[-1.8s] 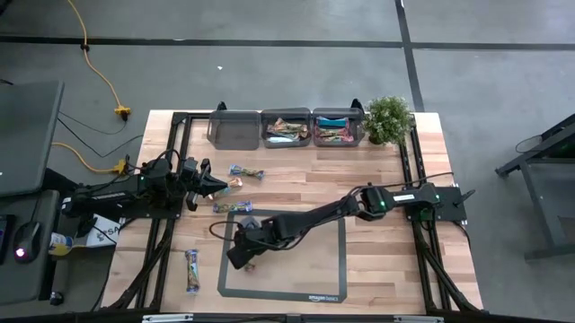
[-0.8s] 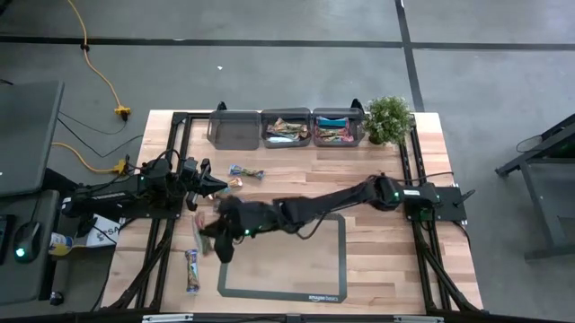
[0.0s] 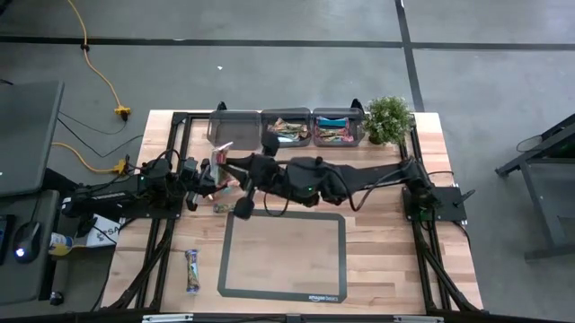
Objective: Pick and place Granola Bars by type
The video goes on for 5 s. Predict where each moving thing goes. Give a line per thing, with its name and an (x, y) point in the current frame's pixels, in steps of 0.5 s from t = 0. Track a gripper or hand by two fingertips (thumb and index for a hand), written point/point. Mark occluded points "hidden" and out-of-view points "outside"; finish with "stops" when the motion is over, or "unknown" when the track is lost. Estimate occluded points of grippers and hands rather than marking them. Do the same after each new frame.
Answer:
pink-wrapped granola bar: (219, 164) (239, 131) (278, 96) hidden hidden hidden hidden hidden (336, 127) (335, 126) hidden
hand on the right: outside outside outside outside outside (369, 301)/(376, 288) (363, 302)/(369, 290) (355, 302)/(362, 291) (348, 301)/(352, 289) (348, 303)/(355, 288) outside
robot's right gripper: (220, 161)/(220, 160) (237, 130)/(238, 129) (273, 95)/(274, 94) (327, 82)/(328, 81) (339, 78)/(339, 76) (337, 102)/(337, 101) (338, 119)/(338, 119) (348, 127)/(348, 126) (332, 125)/(331, 123) (336, 127)/(335, 118) (318, 122)/(320, 113)

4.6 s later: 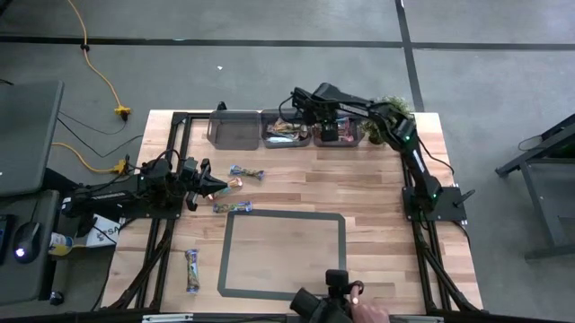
robot's left gripper: (226, 186)/(226, 186) (226, 186)/(226, 186) (226, 186)/(226, 186) (226, 186)/(226, 186) (226, 185)/(226, 185) (226, 182)/(226, 183) (226, 173)/(226, 173) (226, 171)/(226, 171) (222, 167)/(222, 167) (211, 165)/(211, 165) (203, 151)/(204, 154)
robot's right gripper: (335, 124)/(334, 116) (312, 124)/(314, 115) (299, 141)/(300, 131) (307, 151)/(309, 141) (334, 165)/(337, 156) (355, 172)/(357, 164) (356, 176)/(358, 170) (356, 176)/(359, 170) (356, 176)/(358, 171) (356, 175)/(359, 170) (354, 183)/(356, 176)

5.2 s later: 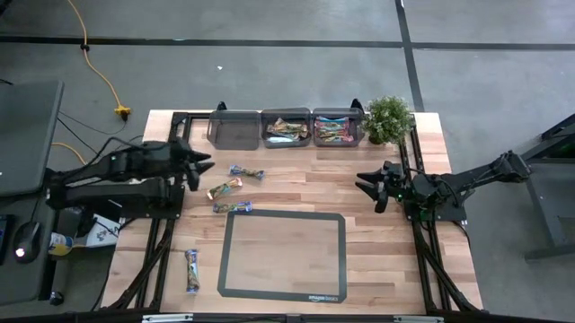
robot's left gripper: (211, 156)/(215, 163) (217, 167)/(220, 176) (221, 176)/(225, 184) (226, 177)/(231, 184) (223, 172)/(228, 179) (223, 174)/(230, 187) (223, 179)/(230, 192) (222, 180)/(229, 193) (223, 183)/(228, 192) stops

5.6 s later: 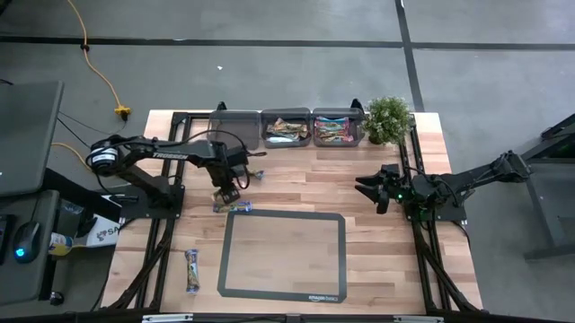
tan-wrapped granola bar: (227, 191) (246, 191) (251, 166) (256, 140) (260, 104) (269, 80) (279, 85) (284, 96) (285, 104) (286, 112) (287, 119)
robot's left gripper: (229, 190)/(232, 194) (249, 193)/(250, 196) (268, 172)/(266, 175) (260, 144)/(257, 148) (257, 95)/(258, 101) (269, 68)/(271, 74) (277, 85)/(278, 89) (283, 100)/(284, 104) (283, 114)/(284, 117) (283, 114)/(284, 118) (284, 120)/(284, 124)
robot's right gripper: (354, 187)/(355, 180) (354, 187)/(355, 181) (354, 186)/(356, 179) (354, 186)/(356, 179) (354, 186)/(356, 179) (354, 185)/(356, 179) (354, 185)/(356, 179) (354, 185)/(356, 178) (354, 183)/(357, 176) (357, 175)/(362, 167) (353, 183)/(355, 174)

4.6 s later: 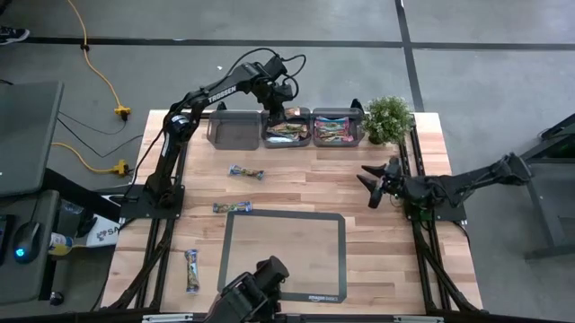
tan-wrapped granola bar: (286, 114) (287, 121) (288, 127) stops
hand on the left: outside outside (244, 303)/(243, 292) (250, 301)/(254, 287) outside outside outside outside outside outside outside
robot's left gripper: (284, 114)/(285, 118) (283, 122)/(284, 126) (282, 126)/(282, 130) (281, 127)/(282, 132) (285, 122)/(287, 136) (285, 106)/(286, 122) (255, 102)/(256, 120) (235, 105)/(238, 121) (203, 116)/(209, 127) (177, 128)/(182, 135) (201, 158)/(203, 163)
robot's right gripper: (357, 175)/(361, 168) (352, 183)/(355, 174) (354, 179)/(354, 178) stops

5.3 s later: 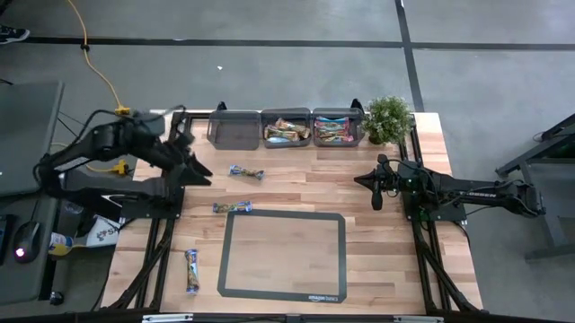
robot's left gripper: (211, 175)/(211, 181) (222, 228)/(218, 244) (201, 271)/(188, 292) (196, 259)/(180, 277) (202, 260)/(186, 276) (202, 266)/(184, 279) (202, 264)/(184, 275) (202, 265)/(188, 273) (201, 267)/(191, 272) (200, 268)/(193, 272) (206, 273)/(201, 277)

